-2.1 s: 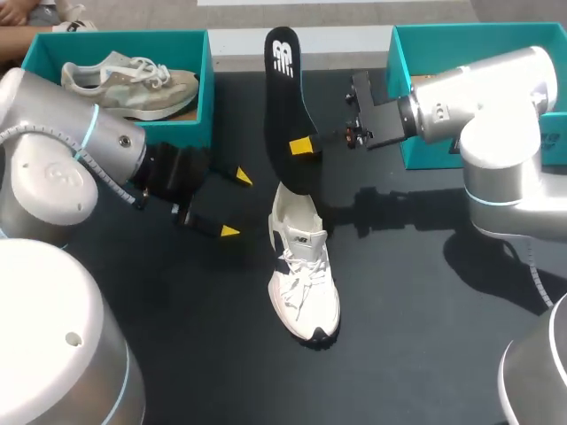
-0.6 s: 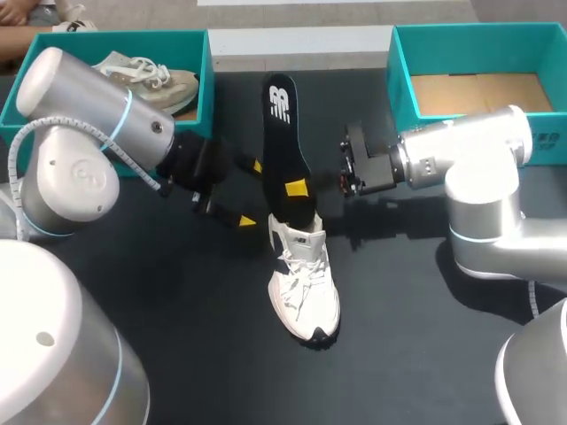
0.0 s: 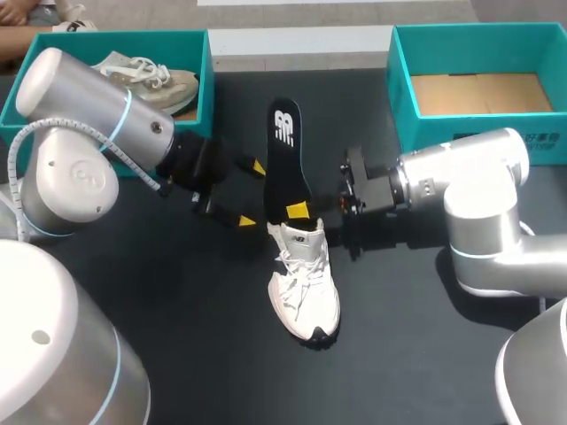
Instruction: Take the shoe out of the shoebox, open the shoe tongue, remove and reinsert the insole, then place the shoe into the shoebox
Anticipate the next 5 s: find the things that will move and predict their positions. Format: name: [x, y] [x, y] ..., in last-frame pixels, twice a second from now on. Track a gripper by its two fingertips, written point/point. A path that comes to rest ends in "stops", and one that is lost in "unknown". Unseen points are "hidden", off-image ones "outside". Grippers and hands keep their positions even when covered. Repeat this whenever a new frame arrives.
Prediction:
black insole: [288, 177] [293, 174] [293, 185] [294, 203] [296, 210] [297, 227] [297, 227] [299, 239] [300, 248] [301, 250] [302, 253]
robot's right gripper: [288, 216]/[288, 216] [286, 207]/[286, 199] [290, 202]/[291, 201] [291, 228]/[291, 227] [291, 207]/[292, 202] [292, 233]/[292, 232] [292, 218]/[293, 214] [294, 211]/[294, 211] [296, 228]/[296, 228] [295, 210]/[296, 207] [293, 225]/[294, 225]

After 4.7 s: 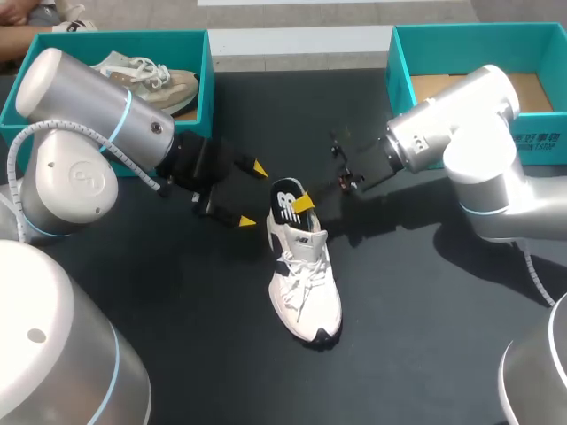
black insole: [301, 251] [302, 255] [303, 260] [303, 262] [303, 262] [303, 262] [303, 262] [303, 262] [303, 262] hidden hidden
robot's left gripper: [262, 183]/[253, 225] [262, 183]/[253, 225] [262, 183]/[253, 225] [262, 183]/[253, 225] [258, 171]/[244, 215] [217, 143]/[198, 188] [191, 122]/[170, 166] [186, 123]/[166, 168] stops
robot's right gripper: [294, 211]/[294, 211] [293, 225]/[293, 225] [291, 213]/[295, 209] [298, 184]/[304, 180] [308, 190]/[308, 190] [306, 196]/[306, 196] [309, 203]/[309, 203] [299, 211]/[299, 211] [295, 224]/[295, 224] [299, 233]/[299, 233] [298, 225]/[298, 225]

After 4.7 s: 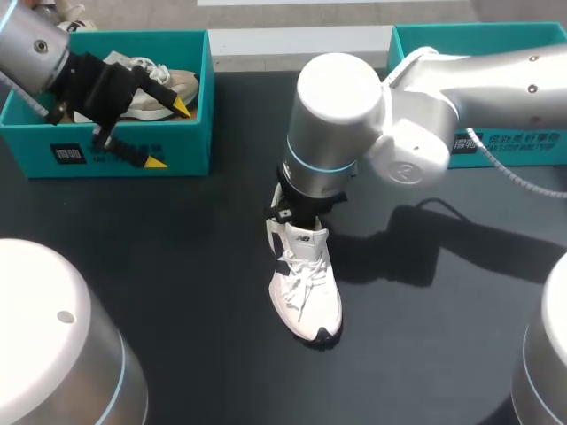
robot's right gripper: [297, 236]/[297, 236] [298, 214]/[298, 214] [295, 227]/[295, 227] [291, 224]/[291, 224] [291, 229]/[291, 229] [300, 236]/[300, 236] [281, 242]/[313, 240] [273, 245]/[319, 241] [278, 246]/[327, 243] [280, 253]/[330, 253] [295, 243]/[315, 243]

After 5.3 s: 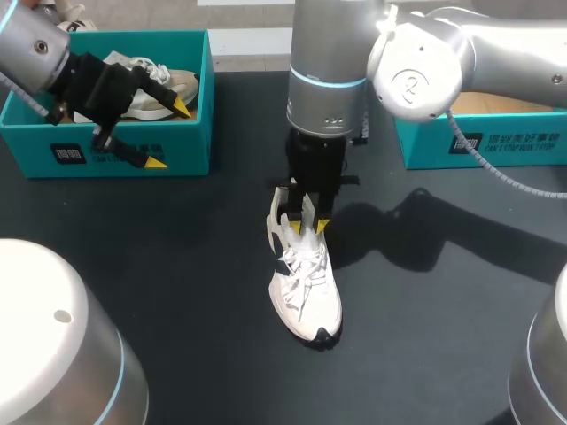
white sneaker: [304, 263] [304, 263] [304, 263] [304, 263] [304, 263] [304, 263] [304, 263] [313, 228] [343, 176] [359, 147] [390, 122]
robot's right gripper: [298, 236]/[312, 235] [298, 225]/[312, 224] [295, 222]/[311, 219] [282, 208]/[311, 185] [296, 204]/[315, 169] [290, 210]/[294, 170] [294, 204]/[294, 186] [297, 186]/[297, 182] [309, 107]/[309, 103] [326, 76]/[326, 71] [351, 55]/[351, 51]

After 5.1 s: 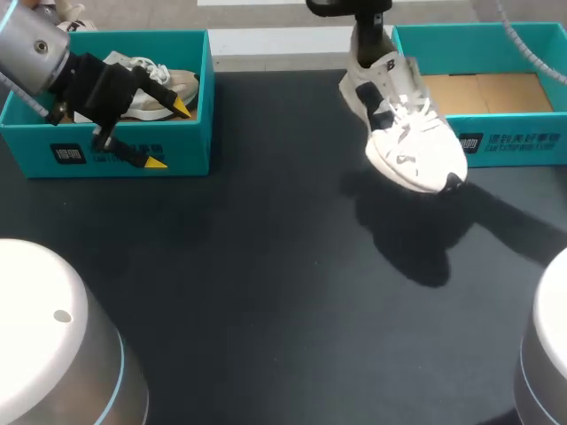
white sneaker: [400, 115] [499, 73] [514, 66] [525, 69] [565, 71] [565, 66] [561, 64] [536, 51] [527, 48] [517, 53] [510, 67]
robot's right gripper: [367, 49]/[367, 44] [454, 21]/[453, 17] [478, 14]/[477, 11] [494, 15]/[494, 11] outside outside outside outside outside outside outside

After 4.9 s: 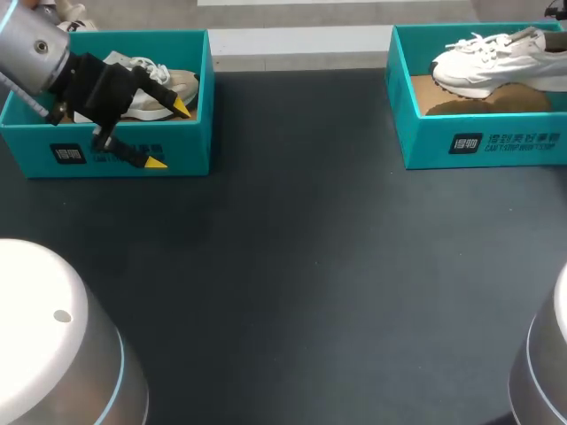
white sneaker: [510, 64] [506, 81] [501, 99] [494, 115] [493, 120] stops
robot's left gripper: [186, 123]/[166, 168] [186, 123]/[166, 168] [186, 123]/[166, 168] [186, 123]/[166, 168] [186, 123]/[166, 168] [186, 123]/[166, 168] [186, 123]/[166, 168] [185, 122]/[160, 166] [145, 101]/[108, 135] [134, 109]/[88, 120] [116, 93]/[73, 87]
robot's right gripper: outside outside outside outside [559, 120]/outside [550, 113]/outside [543, 97]/outside [542, 102]/outside stops

